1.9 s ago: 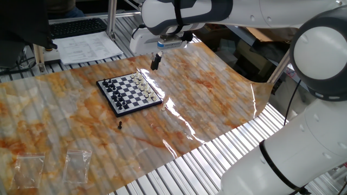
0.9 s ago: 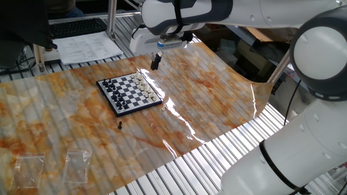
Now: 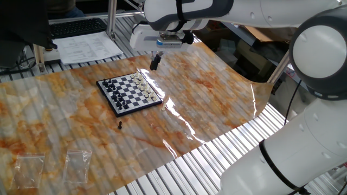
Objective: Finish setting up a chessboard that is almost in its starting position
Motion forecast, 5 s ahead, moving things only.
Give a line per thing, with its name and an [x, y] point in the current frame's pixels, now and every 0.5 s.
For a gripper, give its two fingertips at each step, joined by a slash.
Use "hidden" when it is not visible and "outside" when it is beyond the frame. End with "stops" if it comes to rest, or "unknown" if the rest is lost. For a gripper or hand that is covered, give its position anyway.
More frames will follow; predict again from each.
gripper: [153, 69]/[153, 69] [151, 70]/[151, 70] [147, 73]/[147, 73] [147, 75]/[147, 75] [147, 75]/[147, 75] [147, 75]/[147, 75] [145, 76]/[145, 76] [140, 83]/[140, 83] [137, 88]/[137, 88] [135, 92]/[135, 92] [135, 92]/[135, 92]

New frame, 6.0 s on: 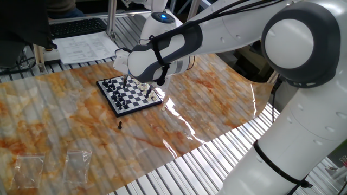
gripper: [135, 92]/[135, 92] [145, 97]/[125, 89] [145, 102]/[123, 95] [141, 107]/[120, 100] [141, 108]/[120, 102] [137, 113]/[115, 106] [135, 116]/[114, 108] [134, 117]/[114, 110] [133, 121]/[112, 114] stops

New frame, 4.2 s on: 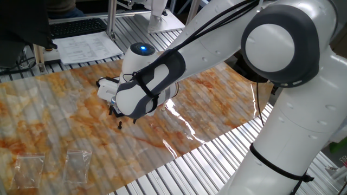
gripper: [133, 122]/[112, 115] [132, 122]/[111, 115] [132, 122]/[111, 115] [132, 124]/[111, 116] [131, 124]/[110, 116] [129, 123]/[109, 116] [128, 125]/[108, 118] [129, 127]/[109, 121] stops

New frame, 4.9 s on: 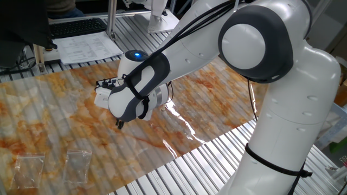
black chess piece: [120, 125] [120, 125] [120, 125] [124, 121] [124, 114] [124, 107] [124, 102] [124, 100] [123, 97] [121, 92] [118, 88]
gripper: [130, 127]/[109, 121] [130, 127]/[109, 121] [121, 124]/[120, 124] [124, 121]/[123, 121] [125, 114]/[124, 114] [124, 108]/[124, 108] [124, 99]/[123, 99] [124, 99]/[124, 99] [124, 99]/[124, 99] [122, 94]/[122, 94] [118, 88]/[118, 87]

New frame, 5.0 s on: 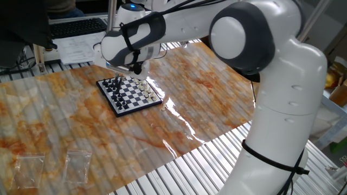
black chess piece: [118, 88] [115, 87] [113, 86] [111, 87] [110, 88] [110, 89] stops
gripper: [118, 88]/[117, 87] [116, 86]/[115, 86] [113, 85]/[113, 85] [112, 85]/[111, 85] [111, 87]/[110, 86] [111, 88]/[111, 88] stops

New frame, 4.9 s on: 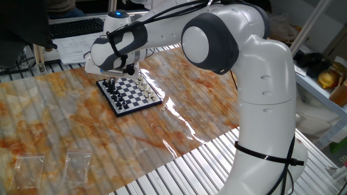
gripper: [111, 90]/[111, 90] [111, 90]/[111, 90] [112, 90]/[111, 90] [112, 90]/[111, 90] [112, 90]/[111, 90] [112, 90]/[111, 90] [112, 90]/[111, 90] [112, 90]/[111, 90] [112, 90]/[111, 90] [124, 88]/[104, 87] [129, 86]/[109, 86]

